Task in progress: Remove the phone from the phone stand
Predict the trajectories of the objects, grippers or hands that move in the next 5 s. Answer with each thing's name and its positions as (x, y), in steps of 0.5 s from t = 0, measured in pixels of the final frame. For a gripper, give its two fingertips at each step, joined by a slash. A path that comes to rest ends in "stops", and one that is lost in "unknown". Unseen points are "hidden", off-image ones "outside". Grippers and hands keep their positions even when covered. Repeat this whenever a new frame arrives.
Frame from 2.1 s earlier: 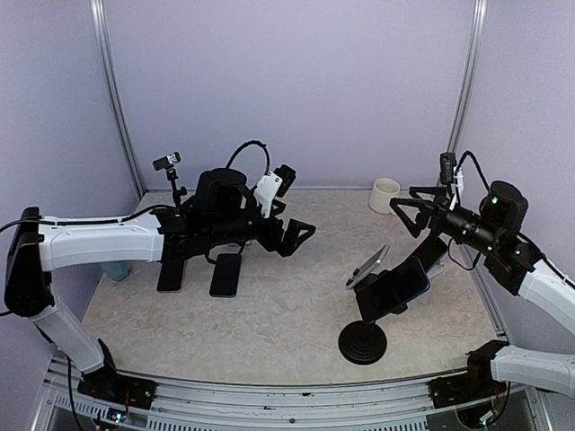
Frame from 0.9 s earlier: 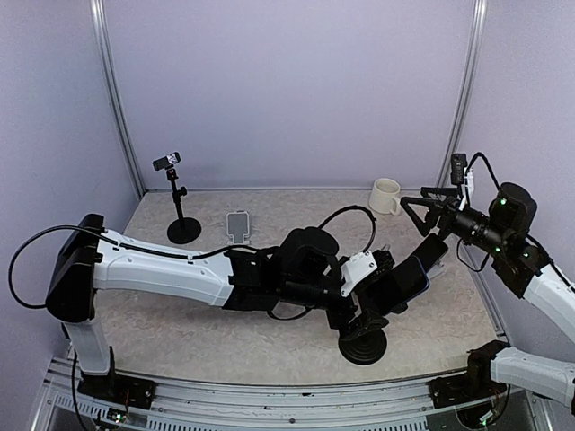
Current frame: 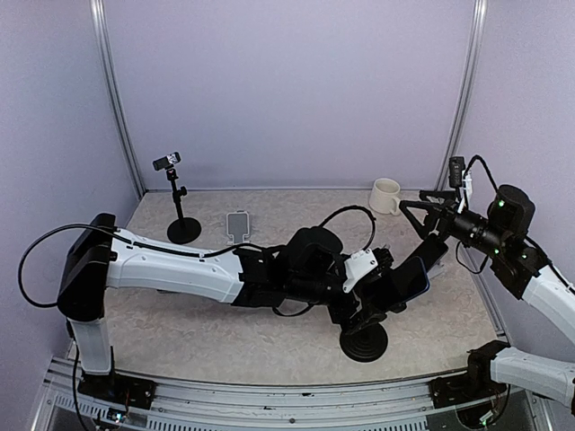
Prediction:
blue-edged black phone: (393, 288) (394, 287) (372, 271) (346, 251) (342, 246) (342, 245) (341, 244) stops
tall black clamp stand with round base: (369, 321) (370, 321) (363, 311) (331, 291) (330, 288) stops
robot's left gripper: (368, 282)/(384, 320) (374, 288)/(386, 317) (350, 277)/(367, 305) (321, 259)/(343, 281) (317, 256)/(341, 277) (315, 254)/(339, 274) (315, 255)/(339, 275) (316, 254)/(341, 274) stops
robot's right gripper: (401, 204)/(421, 194) (401, 204)/(421, 194) (397, 207)/(415, 198) (390, 214)/(400, 206) (389, 243)/(393, 242) (365, 261)/(369, 263) (350, 261)/(356, 264) stops

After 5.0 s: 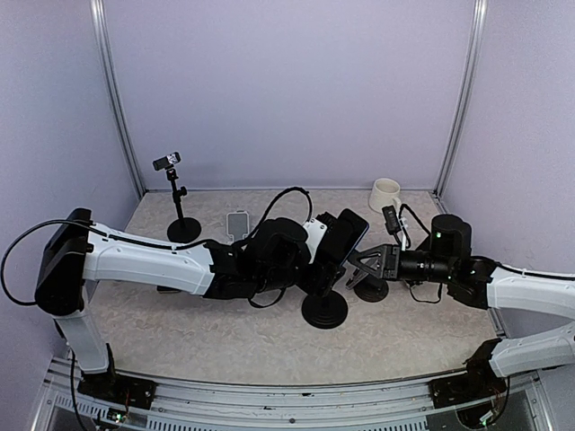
blue-edged black phone: (340, 241) (346, 246) (362, 255) (333, 220) (278, 232) (282, 264) (286, 278) stops
tall black clamp stand with round base: (328, 286) (328, 286) (328, 286) (328, 286) (328, 286) (331, 285) (332, 285) (332, 285) (333, 286) (326, 271) (308, 236)
robot's left gripper: (315, 253)/(341, 270) (323, 259)/(346, 277) (341, 272)/(360, 294) (320, 238)/(344, 256) (263, 253)/(291, 255) (263, 283)/(292, 281) (265, 290)/(294, 288) (270, 293)/(299, 292) (269, 292)/(305, 288) (258, 261)/(296, 255) (238, 251)/(272, 247)
robot's right gripper: (351, 259)/(354, 260) (352, 262)/(354, 263) (352, 262)/(354, 263) (352, 262)/(354, 262) (352, 261)/(354, 261) (354, 259)/(357, 260) (355, 259)/(357, 260) (356, 259)/(358, 259) (356, 259)/(358, 259) (352, 240)/(354, 240) (323, 203)/(325, 204)

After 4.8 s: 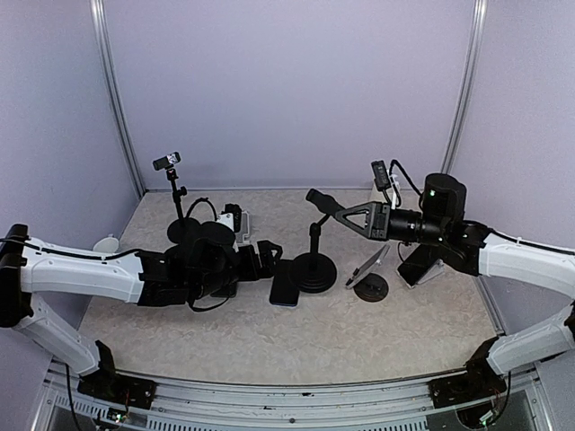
tall black clamp stand with round base: (315, 245) (296, 221) (290, 206) stops
robot's left gripper: (245, 255)/(281, 251) (229, 248)/(262, 245) (222, 250)/(255, 246) (217, 250)/(250, 245) (216, 251)/(249, 246) (222, 253)/(256, 250) (233, 254)/(266, 258) (244, 254)/(277, 260) stops
robot's right gripper: (337, 215)/(339, 216) (309, 192)/(312, 193) (304, 177)/(307, 178) (302, 176)/(304, 177) (302, 183)/(304, 184) (303, 182)/(312, 185) (323, 172)/(336, 177) (365, 195)/(381, 204) (369, 229)/(386, 241) (365, 227)/(388, 243) (367, 242)/(396, 261)

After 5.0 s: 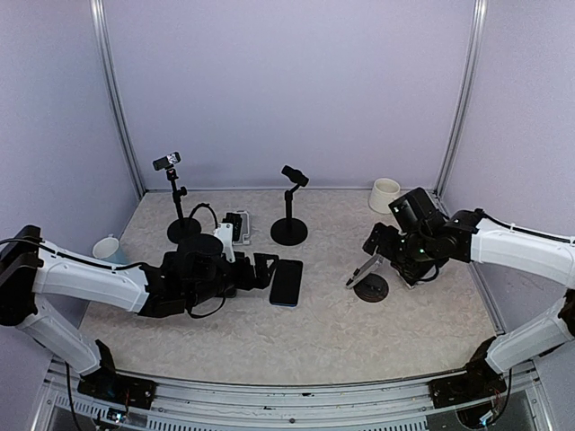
silver-edged black phone: (367, 266) (367, 266) (367, 266) (367, 267) (364, 273) (364, 272) (363, 273) (362, 272) (357, 266) (346, 262) (337, 264)
robot's left gripper: (244, 256)/(277, 259) (244, 255)/(277, 257) (244, 255)/(277, 257) (245, 255)/(278, 258) (268, 264)/(297, 277) (314, 281)/(339, 304) (314, 278)/(339, 301) (313, 276)/(338, 300) (313, 275)/(338, 300) (313, 268)/(337, 296) (319, 259)/(344, 289)
robot's right gripper: (365, 246)/(394, 264) (362, 260)/(385, 274) (363, 268)/(379, 278) (363, 269)/(369, 273) (362, 276)/(368, 279) (363, 272)/(374, 275) (368, 270)/(375, 272) (374, 271)/(377, 272) (373, 260)/(375, 260) (362, 258)/(365, 258) (353, 265)/(354, 265)

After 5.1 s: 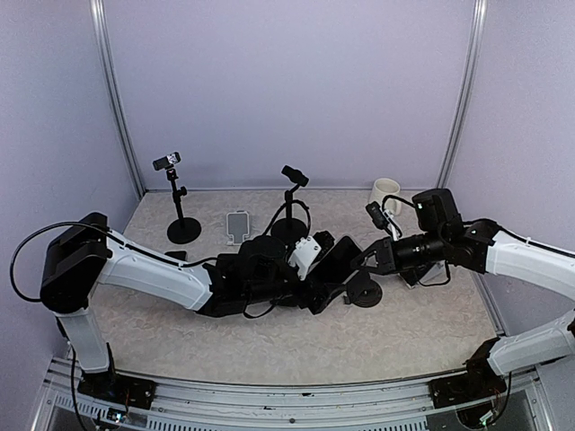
silver-edged black phone: (336, 265) (334, 265) (317, 261) (299, 257) (284, 253) (272, 250) (265, 252) (263, 254) (266, 256) (278, 251) (288, 246)
short dark grey phone stand: (363, 289) (363, 289) (363, 288) (362, 288) (360, 281) (351, 256) (347, 232) (347, 226) stops
robot's left gripper: (320, 259)/(345, 289) (323, 263)/(343, 288) (301, 272)/(321, 292) (290, 259)/(313, 277) (274, 256)/(298, 273) (263, 251)/(289, 268) (254, 256)/(279, 272) (253, 256)/(278, 271) (255, 260)/(280, 276) (265, 256)/(291, 269) (280, 248)/(308, 259)
robot's right gripper: (352, 265)/(354, 265) (349, 264)/(351, 264) (354, 244)/(364, 246) (363, 261)/(376, 264) (362, 276)/(365, 277) (358, 250)/(358, 250) (348, 217)/(348, 217) (349, 217)/(349, 217) (342, 215)/(357, 218) (346, 206)/(361, 210) (347, 213)/(358, 216)

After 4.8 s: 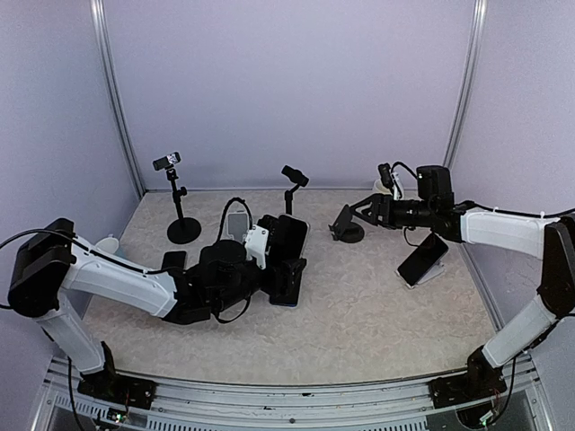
silver-edged black phone: (287, 246) (291, 245) (292, 245) (293, 245) (295, 247) (320, 249) (348, 260) (352, 276) (351, 276) (351, 276) (352, 281)
robot's left gripper: (277, 250)/(304, 262) (283, 248)/(311, 258) (283, 250)/(311, 259) (283, 250)/(312, 260) (282, 250)/(313, 260) (291, 253)/(324, 269) (288, 252)/(322, 268) (282, 252)/(317, 266) (279, 251)/(313, 265) (272, 251)/(307, 265) (270, 249)/(305, 261)
robot's right gripper: (350, 210)/(362, 213) (330, 224)/(340, 225) (311, 238)/(319, 240) (304, 241)/(310, 242) (306, 240)/(307, 240) (329, 235)/(331, 235) (360, 249)/(362, 249) (362, 264)/(363, 265) (360, 263)/(362, 264) (358, 263)/(359, 264) (361, 267)/(368, 269)

